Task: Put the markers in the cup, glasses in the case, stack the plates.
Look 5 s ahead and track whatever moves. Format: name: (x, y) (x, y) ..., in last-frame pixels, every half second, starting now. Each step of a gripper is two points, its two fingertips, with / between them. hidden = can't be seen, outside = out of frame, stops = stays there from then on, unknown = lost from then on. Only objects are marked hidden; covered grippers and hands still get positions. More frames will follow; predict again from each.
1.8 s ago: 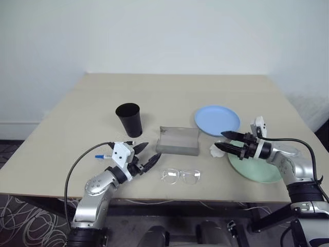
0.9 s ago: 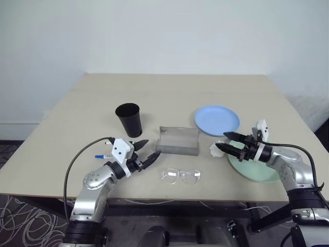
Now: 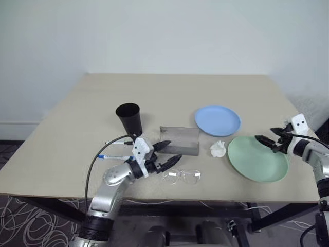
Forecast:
green plate: (258, 160) (257, 157) (257, 155) (253, 154) (252, 148) (242, 136) (228, 123) (215, 111) (213, 109) (210, 114) (208, 117)
crumpled white tissue: (218, 149) (216, 148) (216, 148) (215, 147) (214, 147) (209, 146) stops
clear glasses: (181, 177) (181, 177) (181, 177) (180, 176) (179, 176) (175, 176) (174, 176) (177, 177) stops
gray glasses case: (178, 141) (177, 141) (177, 141) (176, 141) (175, 141) (171, 141) stops
blue-capped marker: (115, 157) (114, 158) (114, 158) (112, 159) (112, 160) (106, 162) stops
black-capped marker: (120, 143) (119, 144) (119, 144) (118, 145) (117, 145) (111, 148) stops
left gripper: (171, 142)/(182, 155) (178, 143)/(188, 157) (178, 144)/(189, 158) (178, 146)/(188, 160) (178, 146)/(188, 161) (175, 147)/(185, 161) (174, 146)/(184, 160) (175, 144)/(186, 158) (175, 144)/(186, 158) (175, 144)/(186, 157) (171, 142)/(181, 156)
right gripper: (269, 129)/(254, 136) (275, 139)/(260, 144) (272, 147)/(263, 149) (271, 143)/(266, 144) (271, 137)/(268, 136) (263, 127)/(260, 126) (250, 115)/(247, 114) (236, 102)/(233, 101) (233, 103)/(230, 102) (232, 105)/(228, 102) (228, 114)/(221, 117)

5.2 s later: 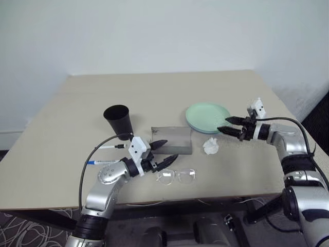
crumpled white tissue: (211, 146) (212, 138) (215, 128) (214, 111) (210, 116) (206, 120) stops
clear glasses: (177, 177) (177, 177) (177, 177) (177, 177) (177, 177) (177, 177) (177, 175) (176, 174) (177, 174) (179, 164) (175, 131)
left gripper: (168, 140)/(178, 154) (167, 141)/(178, 155) (167, 142)/(178, 155) (167, 142)/(178, 155) (168, 143)/(177, 158) (169, 144)/(175, 161) (175, 157)/(177, 170) (179, 167)/(178, 175) (180, 169)/(179, 174) (181, 163)/(182, 167) (175, 130)/(176, 134)
right gripper: (225, 119)/(217, 128) (222, 118)/(215, 127) (219, 115)/(215, 120) (215, 106)/(212, 108) (211, 113)/(208, 118) (208, 120)/(203, 128) (205, 132)/(201, 142) (202, 138)/(199, 148) (202, 140)/(198, 150) (202, 139)/(198, 149) (204, 137)/(199, 146)

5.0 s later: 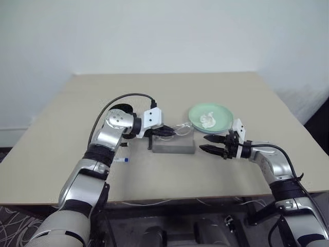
clear glasses: (175, 131) (176, 139) (174, 147) stops
left gripper: (175, 130)/(176, 134) (175, 140)/(176, 144) (172, 148)/(172, 151) (173, 144)/(174, 147) (178, 135)/(178, 144) (163, 110)/(164, 117) (162, 119)/(163, 125) (163, 128)/(164, 133) (164, 137)/(164, 140) (165, 138)/(166, 142) (170, 122)/(171, 126)
right gripper: (204, 137)/(199, 146) (204, 136)/(199, 146) (203, 138)/(198, 147) (201, 138)/(196, 148) (201, 138)/(196, 148) (199, 135)/(194, 145) (198, 135)/(193, 145) (198, 134)/(193, 143) stops

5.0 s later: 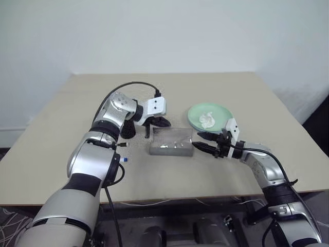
gray glasses case: (172, 142) (171, 144) (171, 146) (171, 148) stops
blue-capped marker: (107, 161) (107, 161) (107, 161) (107, 161) (107, 161) (107, 161) (107, 161) (107, 161) (107, 161) (107, 162) (114, 157)
left gripper: (170, 122)/(171, 126) (169, 122)/(169, 125) (169, 131)/(170, 134) (168, 138)/(169, 141) (166, 141)/(167, 143) (168, 131)/(169, 133) (171, 138)/(172, 140) (135, 147)/(134, 154) (119, 151)/(114, 165) (116, 159)/(111, 172) (120, 155)/(119, 160)

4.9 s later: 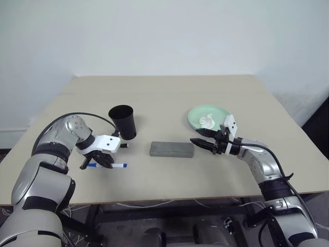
blue-capped marker: (107, 165) (143, 125) (121, 86) (121, 95) (121, 117) (120, 122) stops
left gripper: (114, 163)/(112, 168) (146, 120)/(147, 126) (120, 81)/(124, 84) (119, 90)/(124, 92) (116, 93)/(130, 99) (114, 88)/(125, 103) (108, 124)/(111, 140) (108, 139)/(110, 154) (111, 143)/(114, 157) (114, 150)/(116, 160) (114, 141)/(115, 145)

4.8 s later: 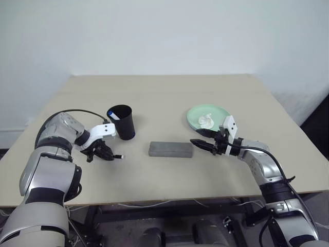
black-capped marker: (108, 156) (112, 121) (115, 87) (118, 87) (122, 107) (125, 123) (127, 123) (127, 123) hidden hidden (127, 124)
left gripper: (113, 155)/(114, 160) (114, 120)/(116, 123) (115, 84)/(119, 87) (115, 79)/(121, 82) (116, 87)/(126, 92) (115, 91)/(130, 98) (113, 88)/(128, 95) (119, 91)/(134, 100) (137, 102)/(150, 116) (137, 119)/(149, 131) (136, 132)/(148, 142)
right gripper: (195, 130)/(190, 140) (194, 129)/(189, 139) (194, 128)/(188, 138) (193, 128)/(188, 137) (194, 128)/(188, 137) (194, 128)/(188, 138) (194, 128)/(188, 138) (195, 128)/(189, 138) (196, 127)/(191, 136) (199, 132)/(194, 141) (202, 136)/(196, 145)

